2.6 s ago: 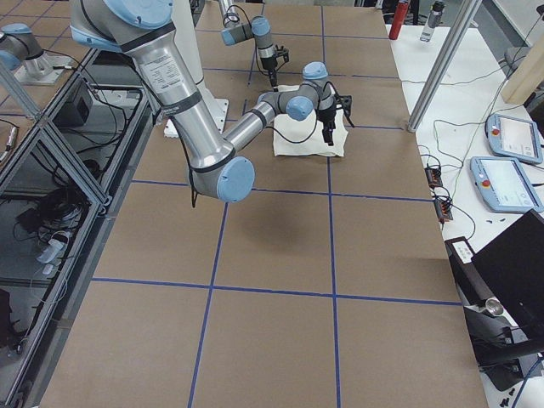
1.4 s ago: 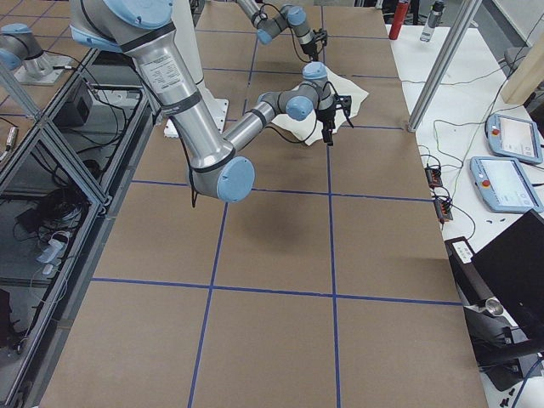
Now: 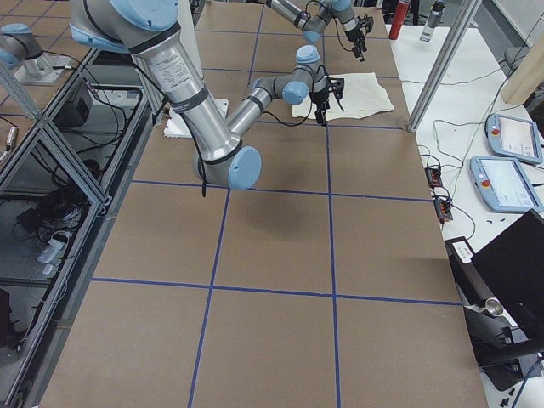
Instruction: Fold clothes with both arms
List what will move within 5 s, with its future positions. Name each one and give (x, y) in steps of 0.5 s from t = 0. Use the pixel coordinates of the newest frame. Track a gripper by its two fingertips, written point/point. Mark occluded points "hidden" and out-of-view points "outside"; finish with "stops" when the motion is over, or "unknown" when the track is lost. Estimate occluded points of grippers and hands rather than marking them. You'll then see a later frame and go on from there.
cream folded shirt: (343, 96) (343, 96) (343, 96) (343, 96) (343, 96) (342, 97) (335, 107) (328, 116) (318, 125) (309, 133) (309, 133)
robot's left gripper: (365, 54)/(362, 63) (358, 47)/(354, 57) (356, 46)/(351, 55) (355, 46)/(351, 55) (355, 46)/(350, 55) (355, 46)/(350, 55) (355, 46)/(351, 55) (352, 45)/(348, 54) (351, 46)/(347, 54) (341, 52)/(338, 59) (306, 69)/(305, 71)
robot's right gripper: (328, 110)/(325, 126) (332, 100)/(328, 114) (331, 105)/(327, 116) (327, 109)/(324, 119) (326, 111)/(323, 120) (325, 116)/(325, 117) (324, 117)/(324, 117) (305, 136)/(305, 136) (285, 148)/(285, 149) (282, 136)/(281, 145) (276, 127)/(274, 146)

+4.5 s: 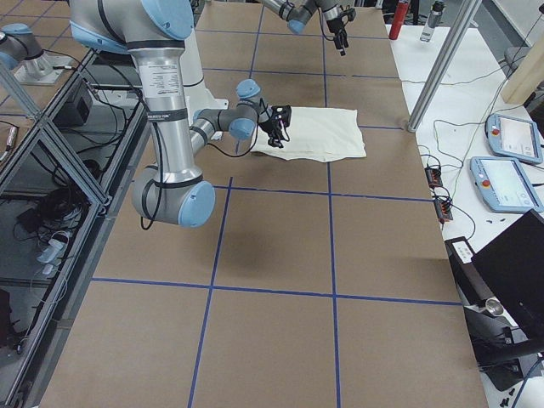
robot's left gripper: (340, 52)/(337, 59) (305, 69)/(305, 71) (273, 91)/(277, 92) (261, 102)/(264, 103) (255, 106)/(258, 107) (255, 108)/(257, 110) (256, 109)/(257, 110) stops
robot's right gripper: (282, 136)/(281, 145) (276, 127)/(274, 146) (273, 131)/(270, 151) (274, 131)/(270, 151) (274, 131)/(270, 151) (274, 131)/(271, 151) (274, 131)/(271, 151) (279, 130)/(272, 149) (276, 123)/(266, 139) (264, 125)/(252, 138) (262, 134)/(250, 146)

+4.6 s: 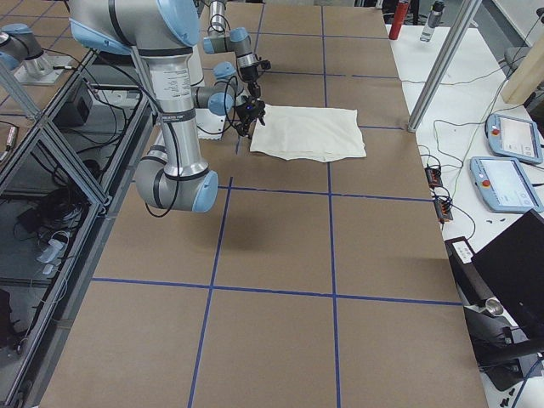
cream folded shirt: (309, 133) (309, 133) (309, 133) (309, 133) (309, 133) (309, 133) (306, 130) (298, 126) (291, 122) (293, 122) (298, 122)
robot's left gripper: (259, 107)/(259, 107) (259, 106)/(259, 107) (258, 106)/(259, 106) (259, 106)/(259, 106) (259, 106)/(259, 106) (259, 106)/(259, 106) (255, 89)/(255, 89) (248, 65)/(248, 65) (255, 68)/(255, 68) (279, 73)/(279, 73) (301, 77)/(301, 77)
robot's right gripper: (263, 127)/(251, 140) (263, 135)/(251, 147) (263, 136)/(251, 147) (262, 136)/(251, 146) (260, 138)/(254, 145) (259, 138)/(258, 139) (259, 125)/(259, 126) (250, 104)/(249, 105) (258, 106)/(257, 107) (287, 112)/(286, 112) (308, 116)/(308, 117)

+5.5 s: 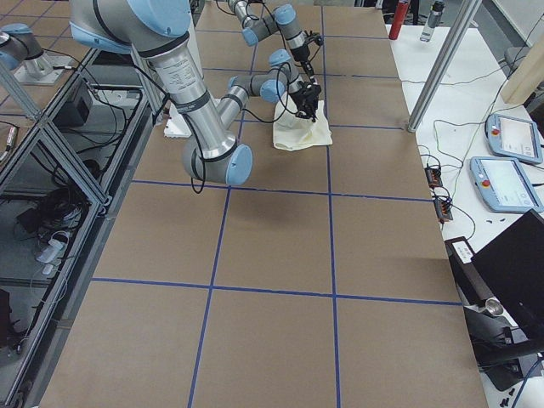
robot's left gripper: (314, 84)/(314, 84) (316, 88)/(316, 88) (316, 88)/(316, 89) (314, 79)/(315, 86) (313, 73)/(313, 81) (313, 72)/(313, 80) (312, 72)/(312, 80) (303, 81)/(303, 88) (293, 94)/(293, 97) stops
robot's right gripper: (317, 123)/(316, 123) (318, 125)/(318, 126) (319, 126)/(317, 128) (317, 113)/(311, 125) (309, 114)/(303, 129) (320, 129)/(316, 142) (343, 142)/(338, 155) (348, 130)/(343, 144) stops

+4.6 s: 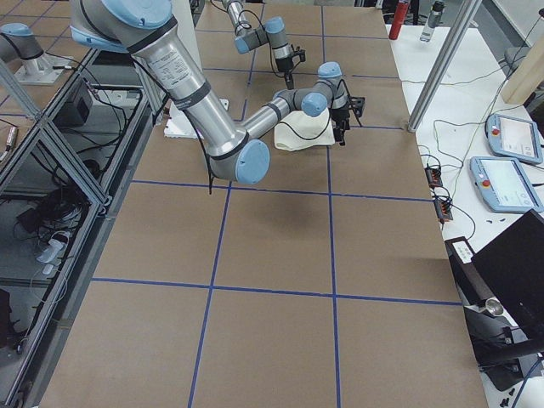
robot's left gripper: (293, 96)/(293, 97) (292, 96)/(292, 96) (289, 96)/(289, 96) (288, 94)/(287, 97) (286, 93)/(285, 98) (282, 98)/(282, 99) (281, 99)/(281, 99) (281, 98)/(281, 98) (281, 93)/(280, 97) (281, 96)/(281, 103) (282, 99)/(281, 105)

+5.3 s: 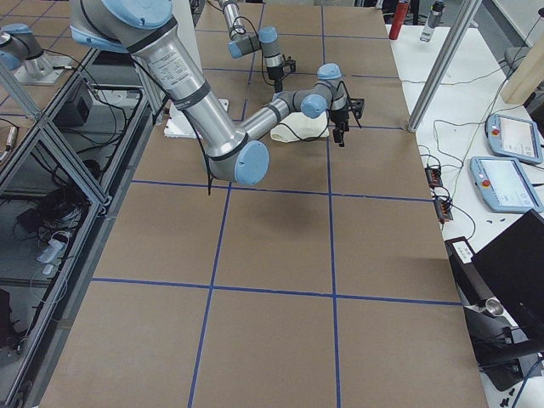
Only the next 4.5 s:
robot's left gripper: (282, 98)/(281, 105) (286, 86)/(285, 92) (298, 55)/(295, 64) (312, 16)/(306, 26) outside outside outside outside outside outside
robot's right gripper: (346, 132)/(342, 146) (346, 128)/(342, 142) (342, 123)/(341, 140) (339, 143)/(344, 162) (323, 195)/(332, 219) (269, 248)/(271, 278) (251, 258)/(249, 290) stops

